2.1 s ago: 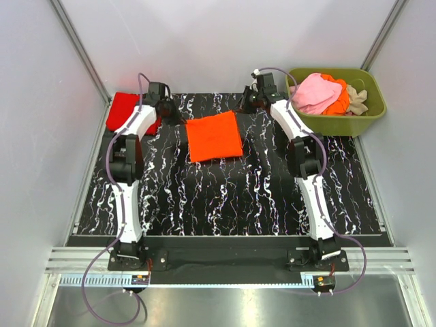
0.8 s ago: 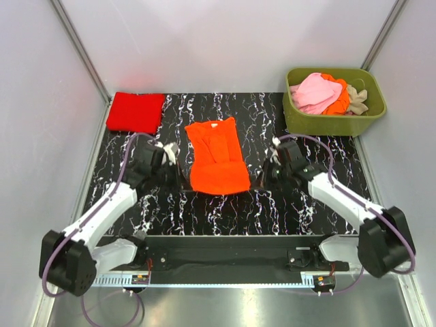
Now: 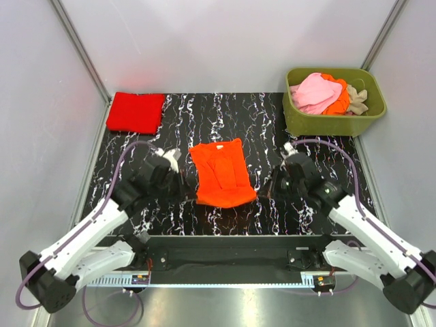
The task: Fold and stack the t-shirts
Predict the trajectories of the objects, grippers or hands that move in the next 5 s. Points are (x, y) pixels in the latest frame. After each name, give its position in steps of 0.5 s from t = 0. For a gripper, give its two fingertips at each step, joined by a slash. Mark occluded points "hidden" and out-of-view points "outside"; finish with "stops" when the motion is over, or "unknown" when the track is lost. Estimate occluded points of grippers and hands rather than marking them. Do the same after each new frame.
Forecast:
orange t-shirt: (222, 174) (221, 160) (217, 153) (215, 148) (216, 148) (216, 148) (215, 148) (214, 147) (215, 148) (217, 152) (218, 153)
robot's left gripper: (196, 197)/(196, 197) (187, 143)/(187, 143) (190, 128)/(190, 128) (175, 132)/(191, 123) (202, 138)/(219, 135) (201, 161)/(218, 157) (186, 139)/(201, 131) (181, 160)/(191, 156) (191, 166)/(193, 166) (189, 172)/(191, 172) (186, 139)/(197, 136)
robot's right gripper: (258, 193)/(258, 193) (252, 134)/(252, 134) (236, 121)/(239, 122) (242, 116)/(248, 118) (236, 151)/(236, 151) (240, 155)/(241, 155) (237, 151)/(243, 152) (238, 152)/(238, 152) (239, 158)/(239, 158) (240, 163)/(240, 163) (238, 162)/(242, 163)

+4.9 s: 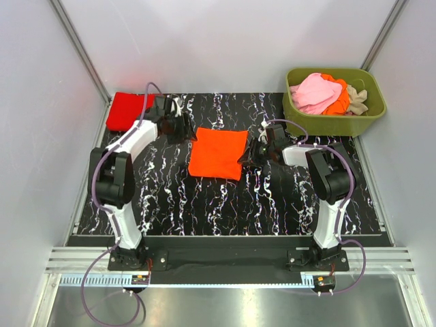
robot's left gripper: (185, 142)/(196, 139) (189, 146)/(199, 143) (192, 139)/(202, 136) (198, 136)/(198, 136) (189, 136)/(198, 132) (191, 153)/(200, 149) (196, 159)/(199, 158) (197, 164)/(200, 163) (197, 167)/(200, 166) (196, 169)/(200, 167) (188, 153)/(199, 150)
robot's right gripper: (239, 162)/(242, 163) (238, 155)/(244, 158) (242, 141)/(248, 144) (247, 142)/(247, 142) (246, 142)/(252, 145) (239, 156)/(244, 158) (240, 160)/(246, 163) (238, 167)/(243, 170) (237, 168)/(242, 172) (241, 172)/(241, 172) (240, 167)/(245, 171)

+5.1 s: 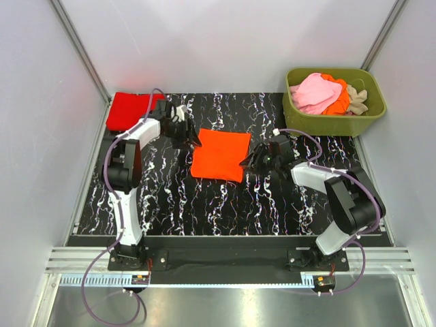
orange t-shirt: (221, 155) (221, 155) (221, 155) (209, 151) (202, 153) (201, 154) (201, 154) (200, 152) (194, 151) (168, 132) (145, 117)
robot's left gripper: (191, 148)/(201, 145) (198, 148)/(206, 145) (205, 148)/(205, 148) (196, 136)/(196, 136) (184, 144)/(186, 143) (172, 148)/(183, 143) (184, 145)/(191, 142) (189, 145)/(189, 145) (180, 140)/(180, 140) (156, 114)/(156, 114) (139, 102)/(139, 102)
robot's right gripper: (240, 165)/(246, 168) (243, 165)/(249, 169) (243, 165)/(250, 169) (245, 159)/(252, 162) (245, 159)/(252, 162) (246, 159)/(253, 163) (246, 158)/(253, 161) (246, 159)/(253, 162) (246, 158)/(253, 162) (246, 157)/(253, 160) (241, 152)/(249, 155)

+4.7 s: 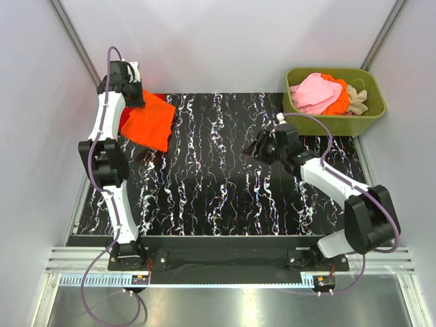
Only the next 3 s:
orange t-shirt: (149, 121) (142, 114) (136, 109) (136, 112) stops
robot's left gripper: (144, 105)/(144, 105) (135, 98)/(135, 98) (119, 93)/(120, 93) (110, 107)/(124, 103) (153, 123)/(171, 118) (200, 151)/(216, 157) (198, 150)/(213, 158)
robot's right gripper: (244, 152)/(251, 155) (240, 149)/(247, 153) (241, 145)/(248, 148) (242, 148)/(250, 151) (246, 139)/(262, 145) (267, 145)/(284, 150) (269, 148)/(286, 155)

